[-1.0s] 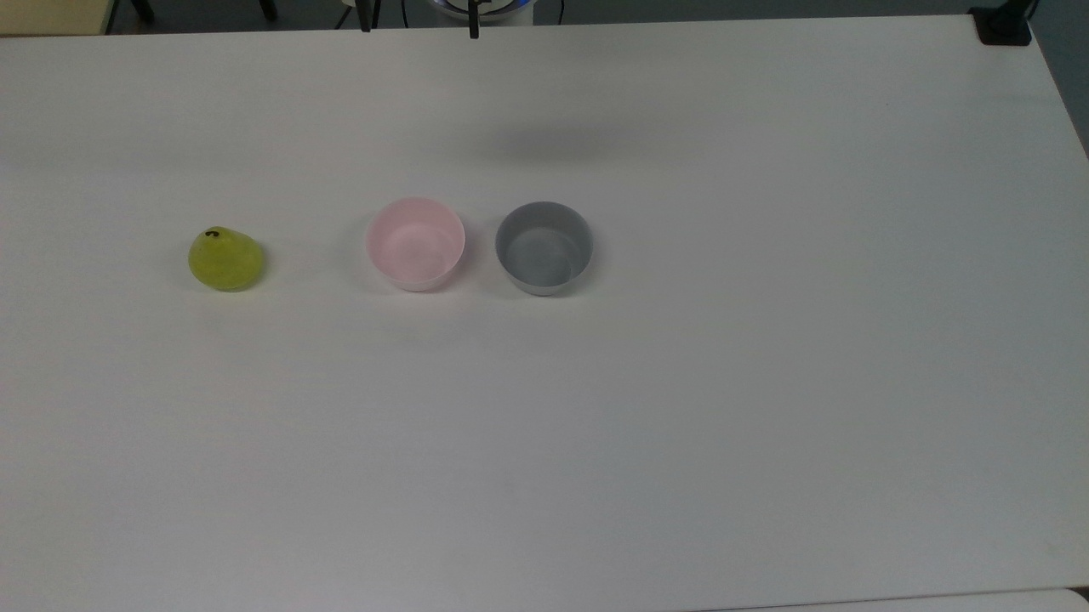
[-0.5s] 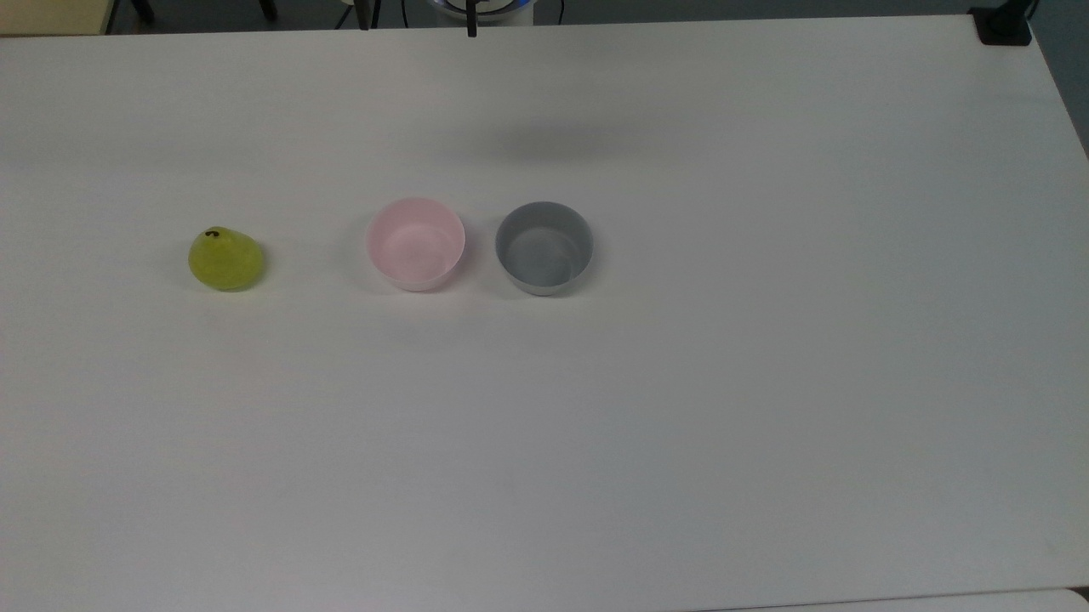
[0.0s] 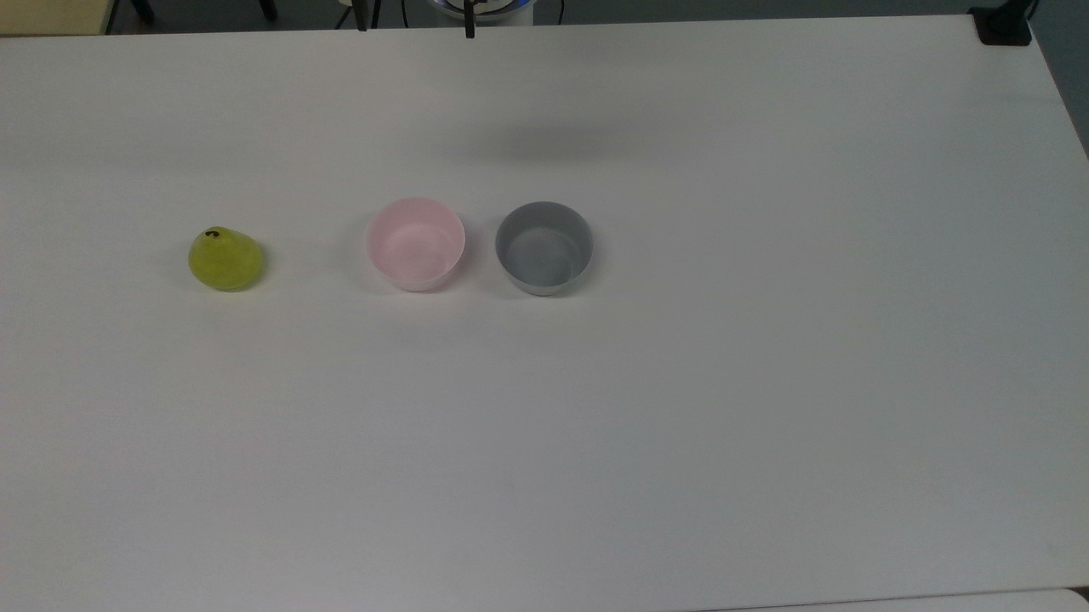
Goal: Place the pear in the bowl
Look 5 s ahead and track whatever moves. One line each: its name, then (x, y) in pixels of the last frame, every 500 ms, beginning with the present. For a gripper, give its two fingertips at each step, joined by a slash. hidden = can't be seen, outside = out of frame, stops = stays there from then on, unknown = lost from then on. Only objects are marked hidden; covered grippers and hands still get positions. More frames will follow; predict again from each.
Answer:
green pear: (226, 258) (226, 258) (226, 258) (226, 258) (226, 258) (226, 258) (226, 261) (224, 262) (209, 236) (210, 199) (269, 189)
gripper: (367, 24)/(464, 30) (341, 52)/(436, 58) (272, 112)/(364, 118) (195, 156)/(283, 158) (167, 216)/(249, 221) (181, 240)/(259, 244) (190, 257)/(264, 260) (193, 260)/(258, 262) (173, 239)/(242, 243) (165, 192)/(241, 197) (246, 189)/(323, 191)

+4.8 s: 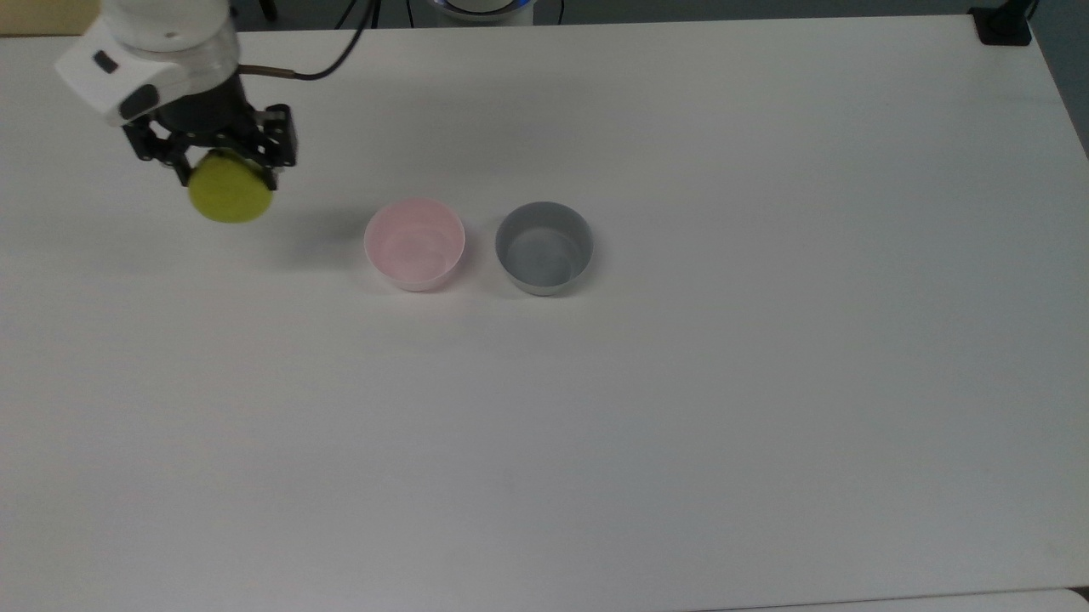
green pear: (230, 185) (322, 194) (409, 204) (421, 224) (424, 242) stops
gripper: (189, 181)/(266, 185) (326, 190)/(401, 191) (373, 202)/(441, 199) (388, 226)/(452, 222) (390, 243)/(453, 239) (391, 250)/(454, 246) (389, 250)/(454, 246) (383, 242)/(450, 238) (355, 193)/(434, 192) (365, 124)/(460, 122) (391, 76)/(487, 72)

